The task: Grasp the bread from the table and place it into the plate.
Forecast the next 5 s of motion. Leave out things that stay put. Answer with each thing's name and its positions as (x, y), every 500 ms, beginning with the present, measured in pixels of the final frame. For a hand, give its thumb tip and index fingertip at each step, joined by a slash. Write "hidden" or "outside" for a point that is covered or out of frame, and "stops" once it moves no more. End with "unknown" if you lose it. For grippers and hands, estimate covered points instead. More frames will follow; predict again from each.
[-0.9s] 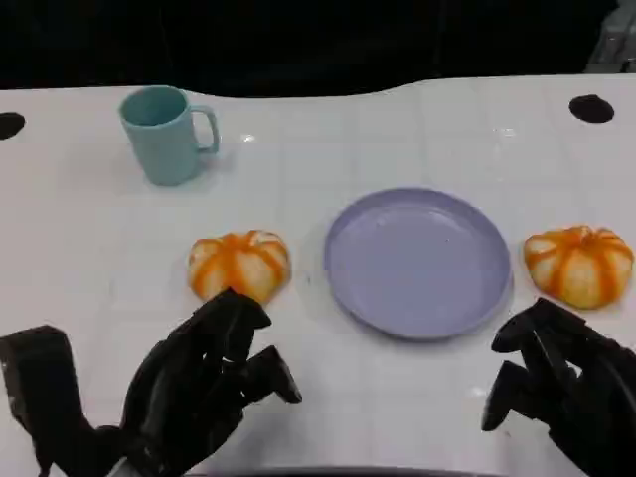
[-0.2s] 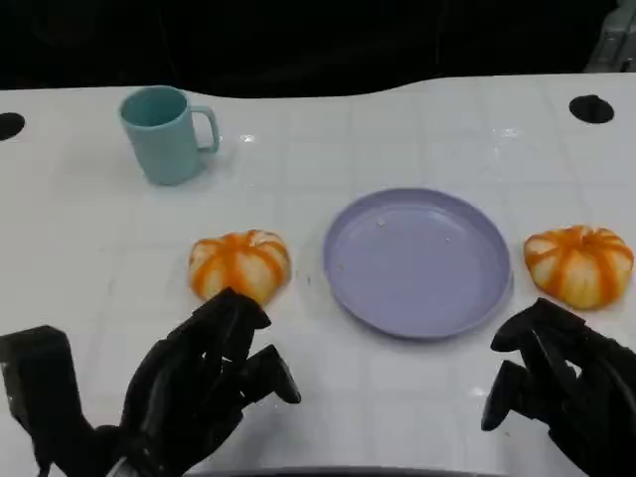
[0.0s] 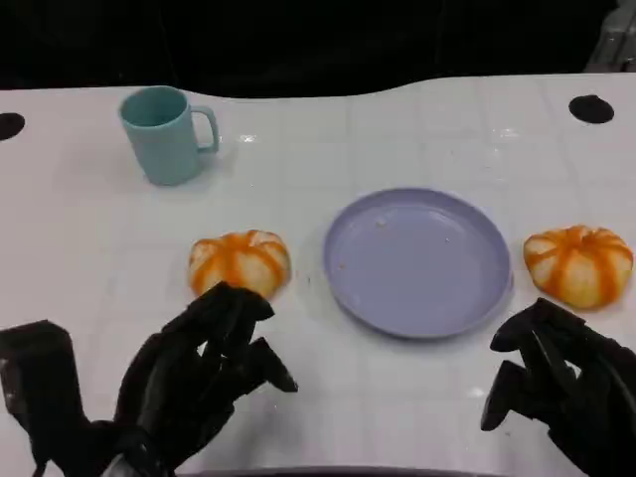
orange striped bread roll: (240, 271) (240, 271) (240, 271) (240, 271) (240, 271) (240, 271) (243, 265) (253, 232) (263, 200) (325, 185) (402, 192)
left robot hand: (294, 389)/(271, 313) (286, 331)/(288, 241) (247, 322)/(283, 202) (247, 316)/(286, 216) (247, 309)/(281, 225) (244, 305)/(268, 233) (246, 296)/(270, 231) (252, 266)/(277, 201) (258, 236)/(283, 171) (315, 222)/(346, 159) (385, 229)/(425, 171)

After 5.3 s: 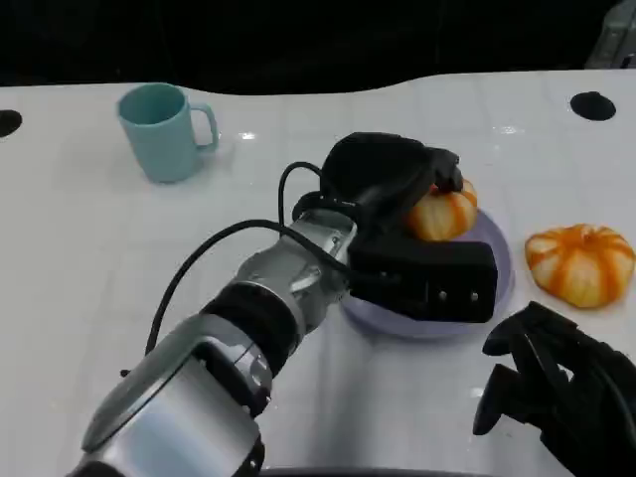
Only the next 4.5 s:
orange striped bread roll: (427, 206) (419, 243) (405, 274) (411, 284) stops
left robot hand: (409, 242)/(455, 187) (405, 273)/(450, 214) (415, 282)/(441, 213) (448, 242)/(456, 176) (418, 209)/(419, 143) (356, 274)/(336, 201) (320, 347)/(289, 272) (300, 389)/(265, 315) stops

